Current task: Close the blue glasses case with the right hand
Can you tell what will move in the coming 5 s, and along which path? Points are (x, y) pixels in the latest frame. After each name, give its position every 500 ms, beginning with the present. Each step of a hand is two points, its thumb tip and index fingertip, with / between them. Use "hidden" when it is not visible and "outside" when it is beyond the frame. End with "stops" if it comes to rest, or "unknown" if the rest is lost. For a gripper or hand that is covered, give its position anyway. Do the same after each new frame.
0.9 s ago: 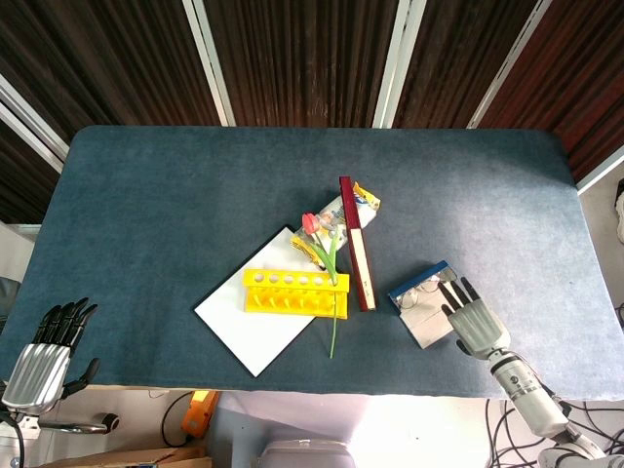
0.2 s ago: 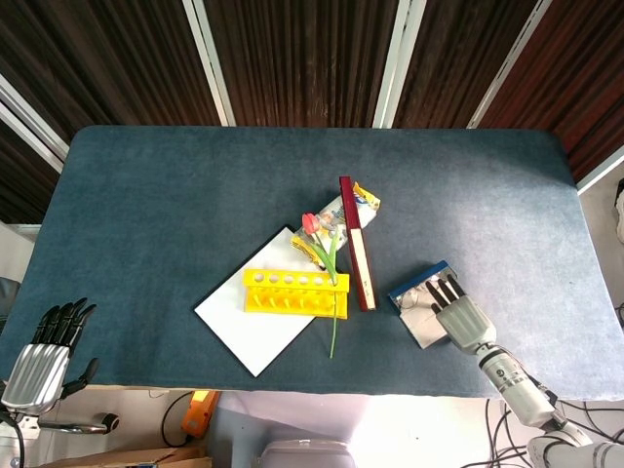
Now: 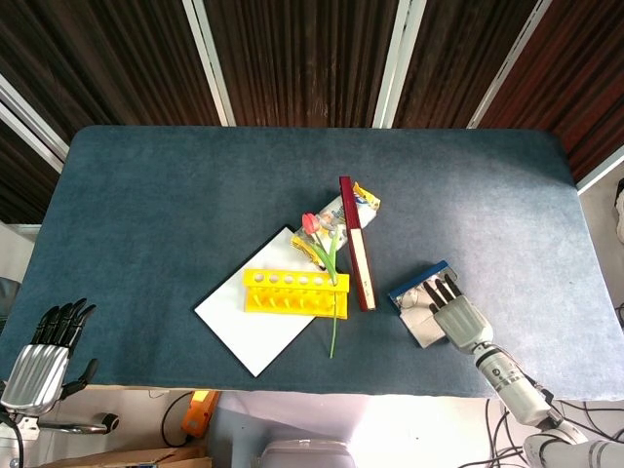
blue glasses case: (426, 303) (426, 302) (425, 294) (425, 292) (426, 289) (424, 282) (424, 271) (424, 265) (424, 261) stops
thin-framed eyeglasses: (420, 292) (420, 291) (418, 286) (418, 286) (419, 282) (419, 276) (420, 269) hidden hidden hidden hidden
right robot hand: (445, 331)/(431, 306) (445, 331)/(432, 306) (442, 322)/(431, 299) (437, 319)/(427, 297) (435, 317)/(426, 294) (431, 309)/(425, 286) (426, 289)/(422, 268) (424, 267)/(421, 248) (424, 254)/(420, 234) (426, 252)/(421, 230) (442, 252)/(439, 216)

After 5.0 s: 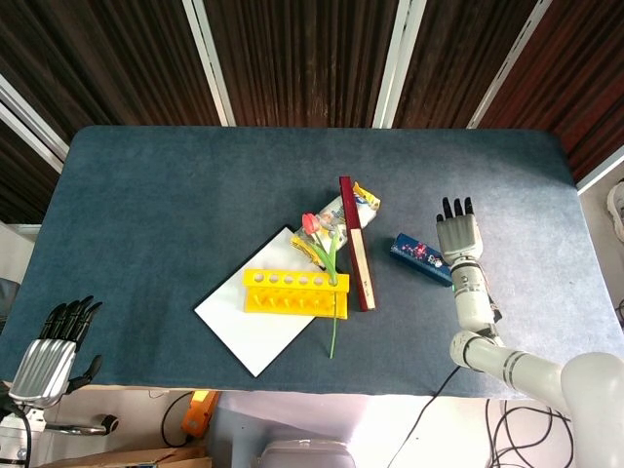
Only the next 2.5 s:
right robot hand: (442, 252)/(439, 216) (446, 261)/(439, 223) (448, 278)/(445, 237) (448, 281)/(447, 240) (461, 288)/(459, 233) (468, 292)/(466, 229)

